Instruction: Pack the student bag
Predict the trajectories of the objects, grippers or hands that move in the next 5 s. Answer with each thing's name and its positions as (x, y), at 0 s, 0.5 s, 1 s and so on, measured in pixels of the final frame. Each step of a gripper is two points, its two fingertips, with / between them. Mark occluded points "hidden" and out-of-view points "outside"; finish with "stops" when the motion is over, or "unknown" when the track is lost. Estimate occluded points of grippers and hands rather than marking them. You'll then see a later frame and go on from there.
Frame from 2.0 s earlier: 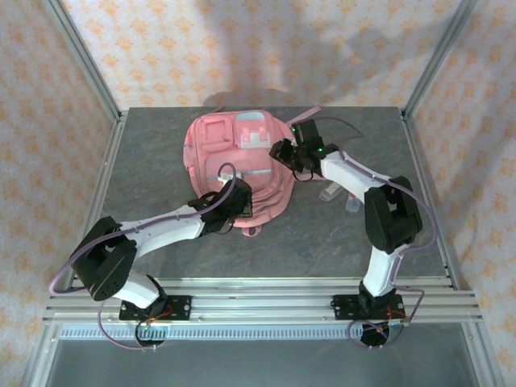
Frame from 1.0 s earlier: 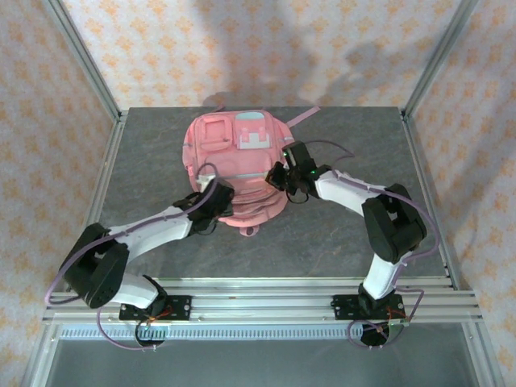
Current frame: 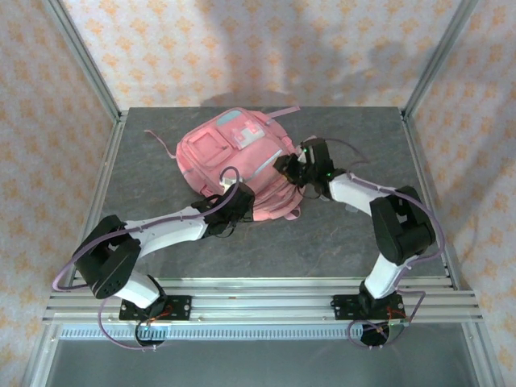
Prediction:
clear case with grey contents: (333, 190) (333, 190) (333, 190) (333, 190) (333, 190) (333, 190) (333, 190) (331, 189) (324, 167) (277, 176) hidden
robot's left gripper: (245, 206)/(245, 206) (237, 206)/(237, 206) (200, 200)/(217, 196) (230, 182)/(251, 184) (236, 176)/(236, 177) (230, 165)/(230, 165) (230, 165)/(230, 165) (231, 165)/(231, 165) (231, 164)/(231, 164) (234, 164)/(234, 164) (238, 163)/(239, 163)
robot's right gripper: (274, 165)/(279, 169) (264, 176)/(264, 176) (262, 172)/(262, 172) (255, 163)/(259, 166) (257, 156)/(261, 159) (308, 162)/(327, 175) (317, 190)/(336, 202) (324, 192)/(334, 199) (322, 184)/(329, 188) (274, 201)/(281, 201) (248, 178)/(260, 180)

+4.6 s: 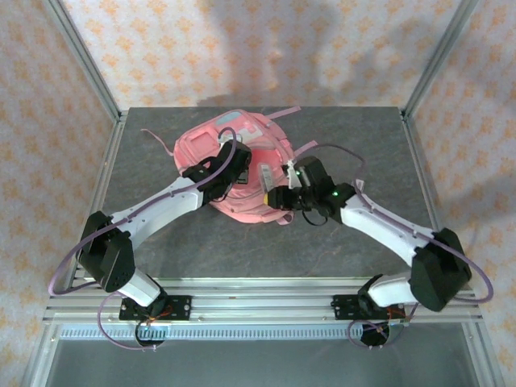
clear case with red contents: (355, 197) (355, 197) (355, 197) (355, 197) hidden hidden hidden (277, 187) (267, 168) (262, 165) (260, 167)
robot's left gripper: (235, 163)/(235, 163) (238, 163)/(239, 163) (238, 163)/(238, 163) (239, 163)/(239, 163) (239, 164)/(239, 164) (239, 165)/(239, 165) (239, 165)/(239, 165) (239, 165)/(240, 165) (240, 165)/(241, 165) (243, 166)/(243, 166) (247, 168)/(247, 168)
robot's right gripper: (269, 199)/(276, 199) (247, 176)/(259, 178) (244, 177)/(248, 179) (259, 179)/(270, 182) (342, 186)/(362, 199) (345, 201)/(357, 208) (343, 198)/(350, 203) (282, 204)/(290, 205) (264, 176)/(274, 178) (262, 173)/(269, 176) (265, 178)/(272, 180)

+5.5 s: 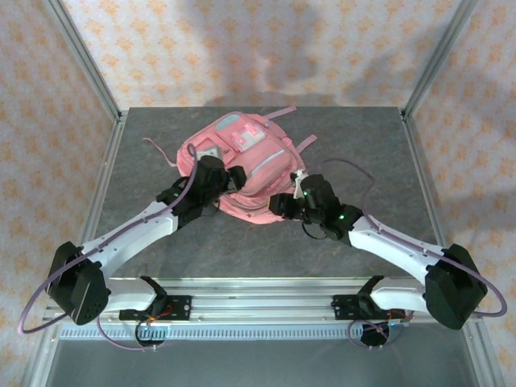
pink backpack: (243, 166) (244, 166) (246, 165) (248, 164) (249, 163) (249, 163) (251, 162) (251, 162) (249, 157) (249, 155) (249, 151)
robot's left gripper: (225, 176)/(241, 172) (223, 174)/(233, 170) (229, 175)/(229, 175) (239, 175)/(239, 175) (241, 177)/(243, 176) (229, 173)/(240, 169) (240, 179)/(240, 179) (242, 178)/(242, 178) (245, 176)/(245, 176) (243, 173)/(243, 173) (236, 174)/(236, 174)
robot's right gripper: (270, 201)/(277, 202) (247, 209)/(254, 209) (242, 207)/(251, 207) (244, 190)/(255, 193) (254, 193)/(254, 193) (253, 199)/(263, 201) (250, 200)/(259, 202) (249, 195)/(258, 199) (250, 188)/(254, 192) (248, 183)/(256, 189) (249, 178)/(254, 181)

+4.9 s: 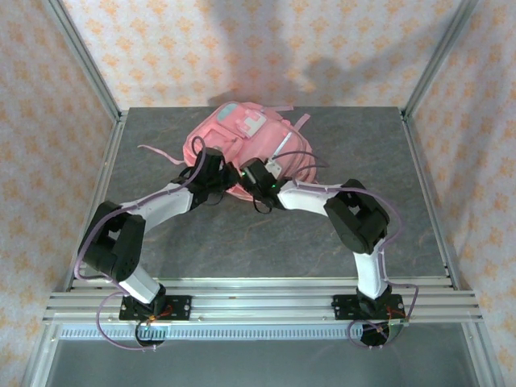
pink backpack: (249, 152) (248, 148) (248, 148) (248, 148) (248, 148) (248, 148) (247, 154) (246, 160) (248, 161) (260, 161) (273, 168)
robot's left gripper: (237, 175)/(237, 175) (230, 176)/(238, 172) (228, 180)/(240, 172) (223, 180)/(234, 172) (213, 180)/(225, 171) (213, 181)/(225, 172) (215, 182)/(227, 172) (235, 181)/(241, 177) (239, 180)/(239, 180) (244, 178)/(244, 178) (227, 168)/(239, 162)
robot's right gripper: (247, 179)/(255, 185) (252, 178)/(252, 178) (255, 196)/(255, 196) (252, 185)/(261, 187) (250, 181)/(258, 183) (253, 181)/(253, 181) (245, 187)/(245, 187) (245, 195)/(245, 195) (268, 198)/(268, 198) (273, 198)/(273, 198) (252, 206)/(252, 206)

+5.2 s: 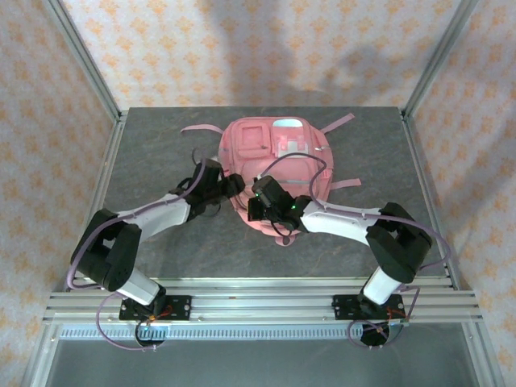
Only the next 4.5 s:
pink backpack: (276, 173) (276, 173) (274, 171) (270, 168) (266, 166) (268, 165) (266, 165) (258, 167) stops
robot's left gripper: (230, 187)/(241, 182) (247, 187)/(247, 187) (231, 177)/(231, 177) (219, 183)/(231, 176) (238, 190)/(242, 187) (239, 185)/(239, 185) (239, 182)/(239, 182) (224, 186)/(233, 181) (155, 172)/(184, 159) (130, 205)/(159, 193)
robot's right gripper: (251, 206)/(251, 206) (256, 205)/(256, 205) (275, 205)/(275, 205) (250, 204)/(250, 204) (250, 204)/(250, 204) (274, 202)/(274, 202) (284, 189)/(284, 189) (304, 168)/(325, 180) (350, 153)/(377, 172) (377, 187)/(401, 206)

